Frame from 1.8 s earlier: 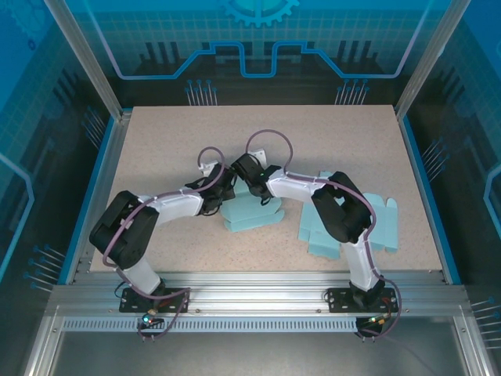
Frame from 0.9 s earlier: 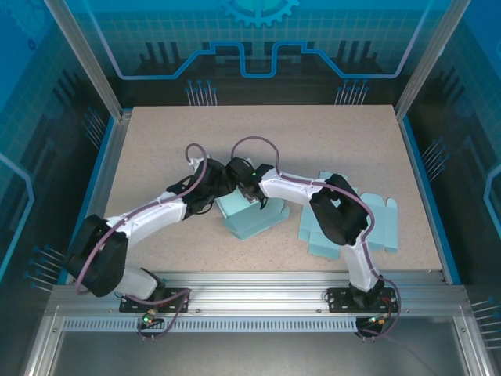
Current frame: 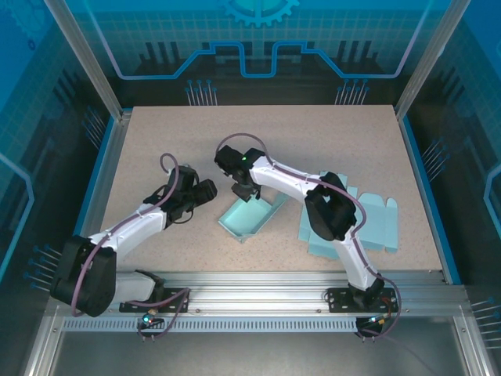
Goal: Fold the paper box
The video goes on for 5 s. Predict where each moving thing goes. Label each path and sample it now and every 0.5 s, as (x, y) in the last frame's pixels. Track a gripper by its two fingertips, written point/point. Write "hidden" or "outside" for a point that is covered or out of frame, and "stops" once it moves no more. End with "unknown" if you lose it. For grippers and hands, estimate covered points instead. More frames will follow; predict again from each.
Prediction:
light blue paper box: (250, 215) (250, 215) (250, 215) (256, 217) (257, 207) (257, 193) (257, 190) (257, 190) (254, 190) (247, 178) (235, 178)
robot's left gripper: (193, 196)/(210, 188) (197, 210)/(210, 205) (204, 216)/(217, 214) (215, 217)/(227, 214) (228, 218)/(238, 214) (222, 214)/(237, 211) (212, 167)/(229, 172) (232, 166)/(242, 175) (235, 166)/(241, 171) (211, 155)/(232, 166) (202, 153)/(222, 165)
robot's right gripper: (247, 194)/(257, 182) (271, 173)/(289, 164) (304, 222)/(320, 218) (283, 221)/(297, 220) (266, 189)/(279, 189) (283, 167)/(299, 167) (302, 188)/(320, 187) (283, 195)/(301, 191) (278, 185)/(283, 183) (269, 175)/(270, 175) (256, 168)/(256, 167)

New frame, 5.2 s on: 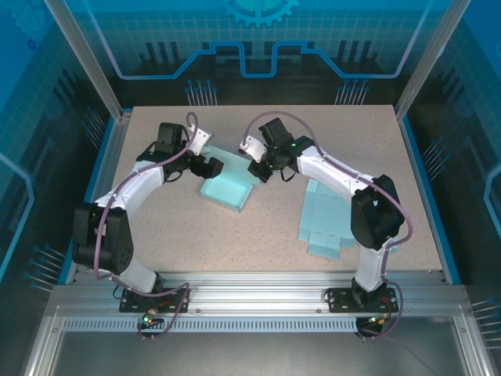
light blue paper box: (229, 179) (228, 179) (229, 180) (235, 179) (243, 177) (249, 170) (253, 170) (255, 173) (256, 179) (256, 184) (254, 186)
robot's left gripper: (201, 153)/(220, 165) (189, 153)/(209, 163) (197, 162)/(209, 167) (210, 163)/(214, 165) (221, 166)/(221, 166) (224, 163)/(224, 164) (230, 165)/(230, 165) (234, 169)/(234, 169) (238, 177)/(239, 177) (233, 196)/(243, 195) (218, 192)/(234, 190)
robot's right gripper: (251, 170)/(252, 169) (250, 170)/(250, 169) (249, 170)/(250, 168) (255, 172)/(262, 165) (266, 171)/(272, 167) (269, 159)/(274, 157) (272, 162)/(275, 161) (276, 167)/(278, 167) (279, 174)/(280, 173) (278, 178)/(279, 177) (276, 180)/(277, 180)

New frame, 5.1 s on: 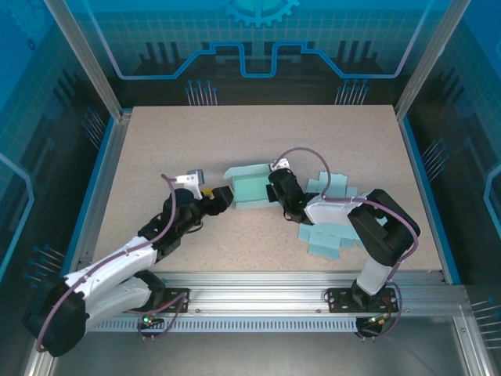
light blue paper box: (254, 186) (253, 188) (251, 185) (252, 184) (255, 185) (258, 187) (255, 188) (250, 187) (245, 184) (241, 178) (239, 173)
robot's left gripper: (213, 190)/(230, 188) (226, 146)/(242, 147) (247, 158)/(254, 157) (248, 175)/(254, 174) (249, 177)/(254, 176) (249, 181)/(254, 180) (248, 183)/(254, 183) (231, 174)/(245, 174) (215, 180)/(225, 180) (212, 175)/(218, 174) (208, 178)/(221, 175)
robot's right gripper: (276, 180)/(277, 180) (275, 181)/(277, 181) (275, 189)/(279, 188) (276, 195)/(282, 192) (285, 184)/(296, 181) (281, 154)/(295, 151) (261, 166)/(272, 163) (262, 179)/(272, 176) (260, 180)/(273, 179) (259, 172)/(271, 176) (253, 176)/(261, 179)

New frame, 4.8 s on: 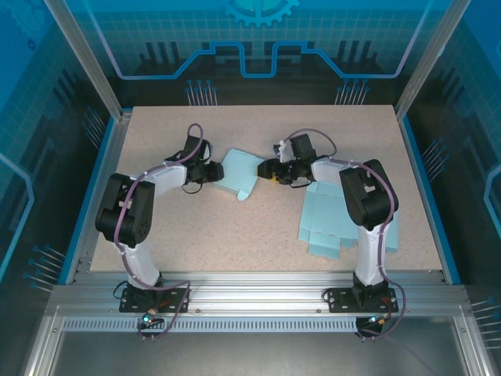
light blue paper box: (239, 173) (240, 173) (241, 172) (243, 172) (254, 181) (256, 187) (256, 187) (254, 185) (257, 184) (262, 189) (264, 192)
robot's left gripper: (211, 176)/(220, 174) (211, 170)/(220, 169) (223, 170)/(229, 169) (235, 169)/(241, 167) (235, 164)/(240, 161) (227, 162)/(234, 158) (238, 164)/(244, 163) (240, 169)/(244, 168) (243, 167)/(248, 165) (243, 171)/(249, 170) (230, 180)/(241, 182)
robot's right gripper: (256, 174)/(266, 178) (253, 176)/(257, 178) (251, 174)/(257, 176) (248, 171)/(255, 172) (242, 158)/(249, 159) (249, 170)/(258, 171) (266, 204)/(281, 210) (258, 198)/(262, 200) (261, 192)/(262, 193) (271, 198)/(275, 200) (278, 188)/(296, 190)

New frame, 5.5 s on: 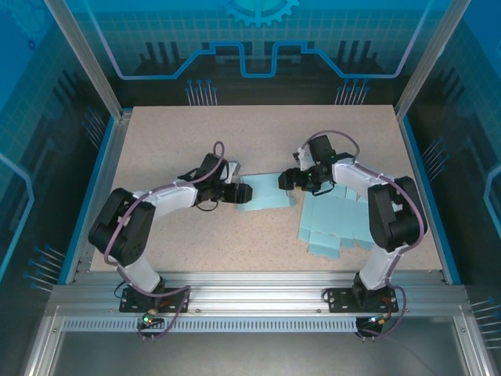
light blue paper box: (264, 192) (260, 183) (256, 174) (255, 170) (258, 173) (263, 179) (268, 184) (266, 187) stops
robot's left gripper: (233, 194)/(250, 195) (236, 184)/(241, 183) (231, 179)/(232, 179) (231, 178)/(232, 177) (223, 175)/(242, 179) (249, 185)/(262, 209) (249, 184)/(257, 199) (248, 187)/(253, 200) (243, 186)/(251, 201) (215, 182)/(233, 186) (228, 199)/(244, 192)
robot's right gripper: (280, 186)/(296, 188) (276, 187)/(290, 189) (270, 182)/(283, 187) (261, 172)/(268, 176) (268, 173)/(274, 178) (274, 185)/(279, 193) (273, 183)/(281, 194) (294, 168)/(303, 181) (296, 176)/(308, 187) (288, 199)/(301, 208) (286, 197)/(300, 205)

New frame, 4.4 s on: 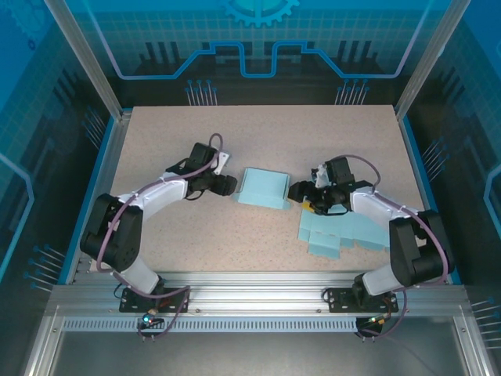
light blue paper box: (264, 188) (264, 188) (267, 188) (270, 186) (273, 185) (274, 184) (274, 183) (272, 179) (272, 175) (266, 168) (264, 165)
robot's left gripper: (215, 177)/(232, 185) (228, 199)/(245, 194) (241, 203)/(253, 193) (250, 207)/(258, 196) (252, 206)/(263, 193) (254, 202)/(266, 190) (251, 191)/(260, 184) (247, 183)/(253, 178) (249, 180)/(251, 178) (246, 178)/(247, 176) (245, 178)/(247, 176)
robot's right gripper: (288, 197)/(301, 205) (286, 199)/(300, 207) (283, 172)/(298, 177) (276, 167)/(289, 170) (276, 167)/(289, 170) (275, 167)/(288, 169) (275, 167)/(288, 170) (277, 169)/(291, 171) (284, 179)/(300, 183) (277, 173)/(289, 178) (273, 167)/(278, 169)

